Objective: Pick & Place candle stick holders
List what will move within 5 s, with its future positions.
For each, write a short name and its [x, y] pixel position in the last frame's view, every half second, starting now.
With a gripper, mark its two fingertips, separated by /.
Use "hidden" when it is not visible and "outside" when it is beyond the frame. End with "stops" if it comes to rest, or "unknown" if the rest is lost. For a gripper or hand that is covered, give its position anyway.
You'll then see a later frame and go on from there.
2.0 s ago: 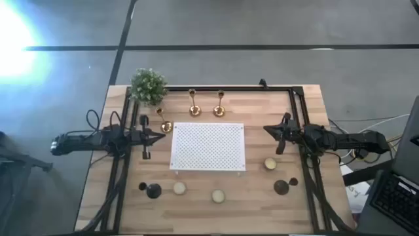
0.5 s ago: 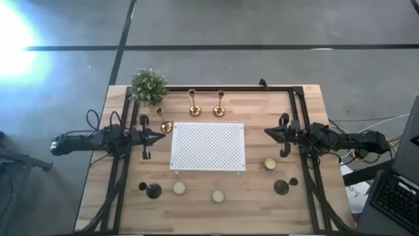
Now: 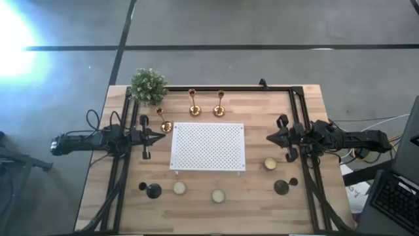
robot's right gripper: [266, 138]/[266, 137] [254, 132]/[254, 132] [247, 112]/[247, 112] [241, 108]/[241, 108] [232, 98]/[232, 98] [228, 97]/[230, 94] [227, 104]/[229, 100] [222, 104]/[223, 100] [216, 102]/[216, 101] [220, 109]/[220, 109] [220, 106]/[222, 102]

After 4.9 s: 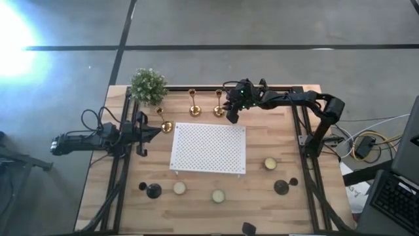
gold candlestick holder: [219, 106] [219, 106] [219, 101] [232, 97] [242, 114] [237, 127] stops
robot's right gripper: [221, 108]/[222, 105] [217, 101]/[219, 96] [217, 97]/[217, 97] [229, 85]/[229, 85] [249, 109]/[249, 109] [236, 119]/[236, 119] [238, 121]/[238, 121] [241, 121]/[241, 121] [240, 120]/[240, 120] [238, 122]/[239, 118] [240, 123]/[241, 113]

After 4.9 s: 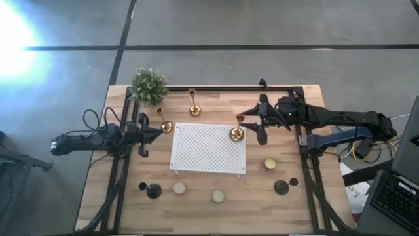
robot's left gripper: [165, 132]/[165, 133] [163, 136]/[163, 137] [164, 151]/[164, 151] [170, 152]/[170, 152] [173, 155]/[173, 155] [178, 156]/[178, 156] [177, 149]/[177, 149] [173, 129]/[173, 129] [187, 109]/[187, 109] [192, 105]/[193, 106] [190, 100]/[196, 104]
robot's right gripper: [240, 123]/[241, 114] [256, 119]/[258, 110] [268, 115]/[271, 107] stops

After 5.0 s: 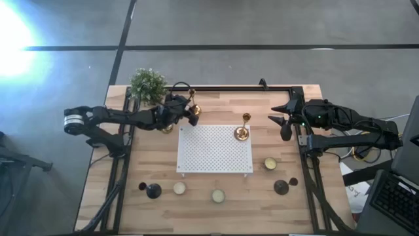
gold candlestick holder: [194, 106] [194, 106] [195, 105] [195, 102] [197, 104] [204, 124] [208, 132] [210, 134] [211, 139] [212, 135] [213, 128]
robot's left gripper: [190, 100]/[196, 104] [187, 99]/[193, 103] [191, 96]/[196, 99] [195, 94]/[196, 95] [193, 90]/[194, 91] [206, 115]/[206, 116] [211, 128]/[211, 129] [213, 130]/[213, 131] [212, 141]/[211, 142] [213, 126]/[213, 127] [216, 124]/[216, 125]

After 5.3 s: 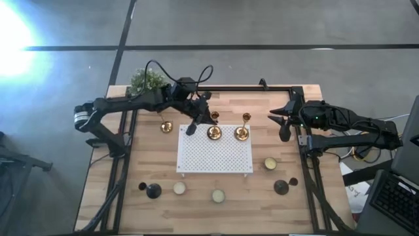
gold candlestick holder: [215, 127] [214, 127] [214, 127] [214, 127] [214, 127] [213, 130] [213, 140] [212, 153] [212, 155] stops
robot's left gripper: [217, 122]/[216, 122] [216, 122]/[216, 123] [217, 120]/[216, 124] [215, 118]/[214, 122] [215, 119]/[213, 122] [214, 122]/[214, 123] [212, 142]/[211, 143] [213, 148]/[213, 148] [213, 150]/[213, 150] stops

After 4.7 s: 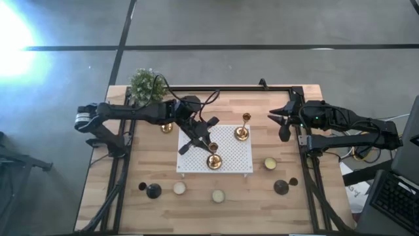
gold candlestick holder: [165, 123] [165, 123] [165, 123] [165, 123] [165, 123] [165, 123] [165, 123] [165, 122] [169, 122] [176, 124] [181, 125]
robot's left gripper: [215, 152]/[214, 152] [219, 146]/[216, 150] [214, 144]/[209, 152] [181, 108]/[185, 116] [167, 118]/[172, 124] [156, 122]/[162, 126] [158, 118]/[164, 122] [161, 112]/[166, 114] [171, 106]/[171, 107] [178, 109]/[178, 110] [187, 119]/[187, 120]

